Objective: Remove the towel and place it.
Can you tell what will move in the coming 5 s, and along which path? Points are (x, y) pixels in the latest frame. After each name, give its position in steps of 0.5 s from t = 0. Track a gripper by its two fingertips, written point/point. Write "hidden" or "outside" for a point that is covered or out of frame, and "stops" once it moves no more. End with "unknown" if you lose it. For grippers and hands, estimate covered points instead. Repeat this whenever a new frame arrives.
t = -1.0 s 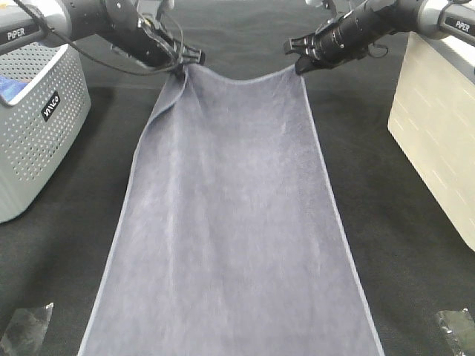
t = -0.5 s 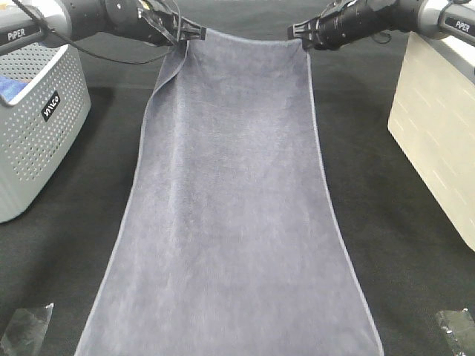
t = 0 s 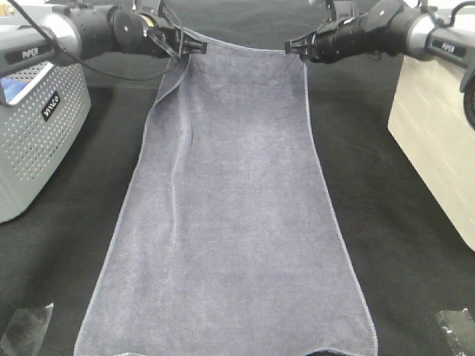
gray towel: (229, 215) (229, 221) (229, 222) (229, 224) (229, 227) (229, 230) stops
left gripper: (183, 40)/(187, 40) (182, 52)/(186, 53) (182, 59)/(186, 60) (181, 61)/(185, 62) (180, 67)/(185, 68) (179, 74)/(189, 75) (177, 74)/(196, 73) (177, 80)/(195, 78) (176, 89)/(194, 87) (180, 89)/(189, 89) (183, 86)/(187, 87)
right gripper: (299, 53)/(303, 55) (297, 69)/(301, 71) (299, 67)/(303, 69) (299, 70)/(302, 72) (297, 71)/(302, 75) (290, 71)/(303, 80) (283, 71)/(304, 76) (284, 71)/(309, 71) stops

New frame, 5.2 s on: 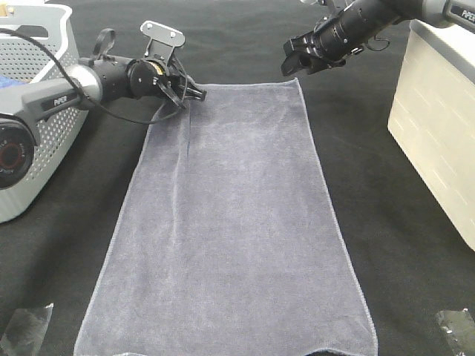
left gripper: (183, 85)/(188, 85) (173, 80)/(178, 80) (163, 79)/(177, 79) (155, 55)/(170, 53) outside outside outside outside outside outside outside
right gripper: (284, 73)/(308, 73) (284, 73)/(308, 73) (284, 74)/(309, 73) (292, 45)/(326, 47) outside outside outside outside outside outside outside

